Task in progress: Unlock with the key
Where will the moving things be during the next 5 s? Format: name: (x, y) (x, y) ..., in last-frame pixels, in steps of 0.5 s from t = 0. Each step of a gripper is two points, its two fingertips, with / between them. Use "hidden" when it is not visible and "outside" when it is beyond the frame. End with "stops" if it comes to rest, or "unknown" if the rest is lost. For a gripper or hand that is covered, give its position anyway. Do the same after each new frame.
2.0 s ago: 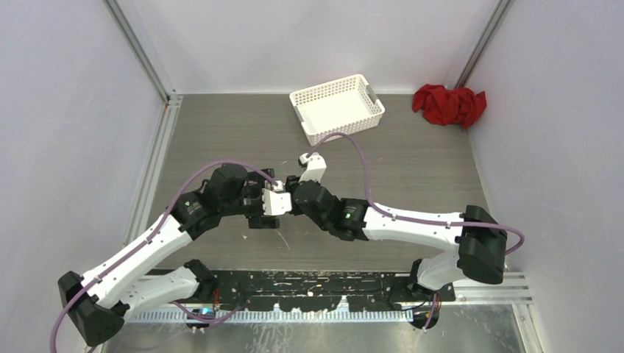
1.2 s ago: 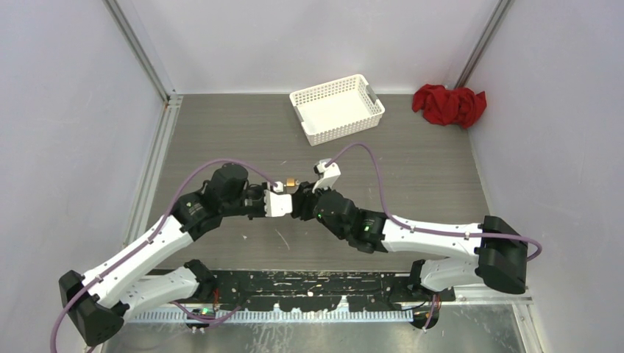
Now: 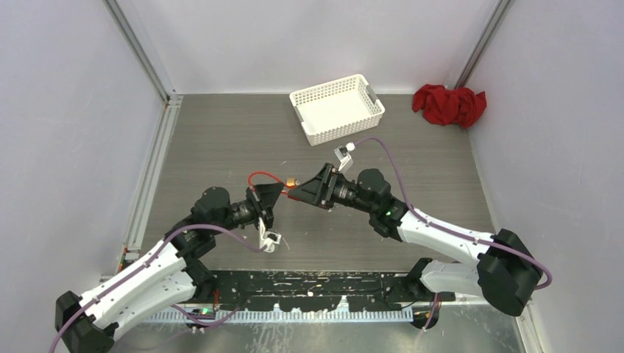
red cable padlock: (273, 184) (276, 174) (275, 173) (276, 175) (280, 185) (274, 189) (266, 190) (262, 190) (265, 192) (266, 192) (256, 205)
robot's left gripper: (284, 185)/(283, 186) (285, 173)/(285, 174) (285, 172)/(284, 173) (284, 172)/(283, 177) (283, 165)/(283, 200) (290, 175)/(289, 205) (289, 185)/(289, 196) (286, 185)/(286, 196) (285, 185)/(285, 200) (286, 187)/(285, 199) (274, 198)/(273, 210)
robot's right gripper: (289, 193)/(295, 196) (291, 184)/(294, 187) (290, 180)/(293, 185) (292, 179)/(294, 181) (293, 187)/(296, 186) (283, 194)/(286, 192) (280, 195)/(284, 193) (282, 192)/(288, 190) (283, 193)/(286, 192) (286, 193)/(290, 192) (326, 182)/(343, 182)

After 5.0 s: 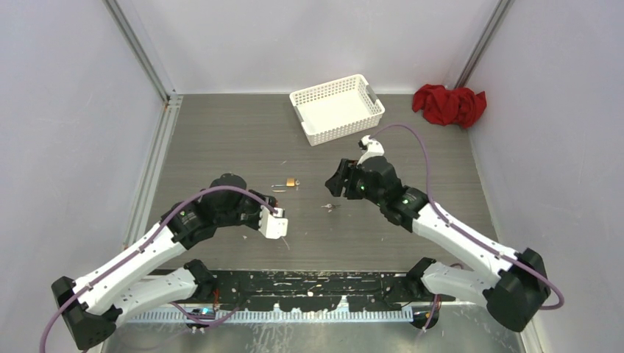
robot's left gripper: (273, 199)/(272, 211) (265, 208)/(263, 220) (262, 211)/(261, 223) (262, 211)/(261, 222) (263, 210)/(262, 222) (264, 211)/(263, 223) (270, 224)/(269, 234) (277, 218)/(276, 228) (275, 221)/(274, 232) stops
robot's right gripper: (327, 183)/(344, 184) (335, 198)/(346, 197) (326, 200)/(334, 198) (331, 204)/(337, 202) (332, 206)/(336, 204) (330, 207)/(330, 207) (327, 204)/(329, 204) (328, 204)/(335, 204) stops

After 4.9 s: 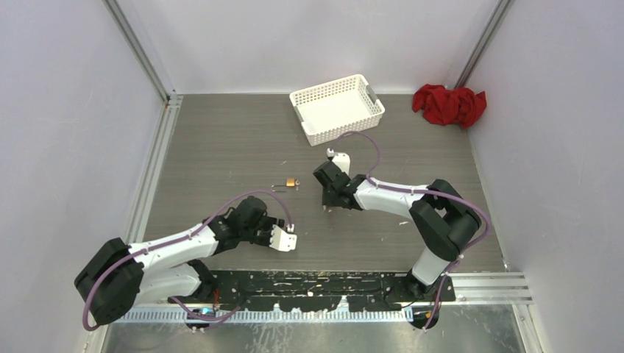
robot's left gripper: (275, 224)/(274, 234) (276, 224)/(275, 234) (278, 216)/(276, 238) (275, 209)/(277, 235) (265, 210)/(269, 236) (265, 215)/(268, 239) (266, 213)/(269, 238) (267, 207)/(271, 232) (273, 199)/(276, 223) stops
robot's right gripper: (328, 199)/(333, 199) (329, 201)/(329, 201) (318, 195)/(318, 195) (324, 204)/(335, 203) (325, 203)/(332, 203) (323, 198)/(330, 198) (327, 199)/(333, 199) (328, 199)/(328, 199) (310, 201)/(310, 200) (323, 206)/(337, 205) (324, 200)/(328, 200)

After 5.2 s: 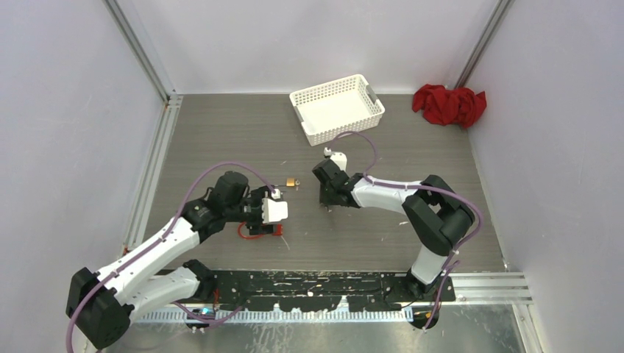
small silver keys: (328, 208) (320, 207) (305, 210) (296, 213) (300, 202) (306, 186) (305, 187) (304, 187) (300, 187) (296, 194) (291, 213)
robot's left gripper: (275, 201)/(276, 225) (276, 197)/(279, 221) (282, 196)/(285, 218) (293, 209)/(294, 223) (285, 208)/(289, 228) (298, 189)/(304, 195) (300, 190)/(303, 192) (296, 190)/(301, 193) (299, 192)/(301, 192) (296, 196)/(296, 196) (285, 216)/(285, 216)
robot's right gripper: (326, 198)/(326, 198) (317, 198)/(317, 198) (303, 204)/(303, 204) (296, 209)/(296, 209) (303, 193)/(303, 193) (309, 179)/(310, 179) (308, 180)/(309, 179) (308, 180)/(308, 180) (303, 180)/(303, 180) (297, 186)/(309, 181) (296, 192)/(302, 185)

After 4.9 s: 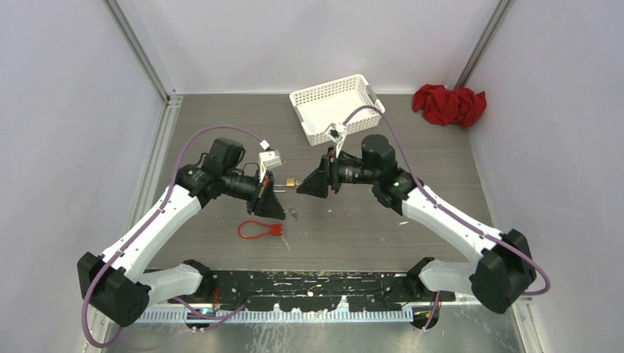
robot's right gripper: (298, 189)/(304, 181) (288, 213)/(290, 205) (287, 214)/(288, 211) (289, 211)/(289, 211) (289, 207)/(289, 207) stops

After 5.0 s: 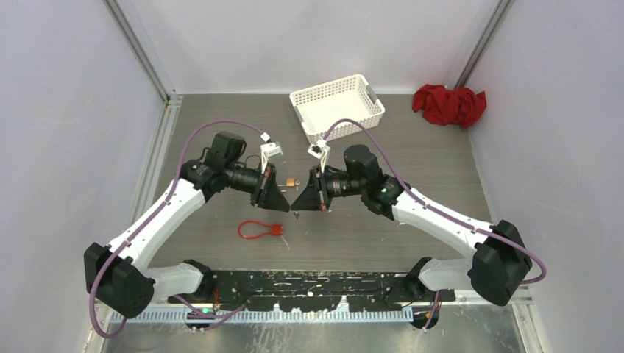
small silver keys: (295, 213) (295, 214) (294, 214) (294, 213) (294, 212) (298, 209) (309, 210) (325, 213) (333, 215) stops
robot's left gripper: (290, 208)/(290, 208) (290, 208)/(290, 209) (289, 210)/(290, 210) (290, 208)/(291, 209) (290, 208)/(290, 209) (283, 202)/(288, 214) (272, 211)/(275, 231) (269, 221)/(270, 244) (275, 226)/(274, 242) (278, 225)/(276, 241) (274, 214)/(272, 222)
robot's right gripper: (292, 206)/(292, 206) (289, 209)/(292, 205) (292, 210)/(294, 207) (295, 208)/(295, 208) (295, 208)/(295, 208) (300, 206)/(300, 206) (310, 207)/(310, 207) (329, 210)/(329, 210) (335, 213)/(335, 213) (336, 211)/(336, 211) (336, 206)/(336, 206)

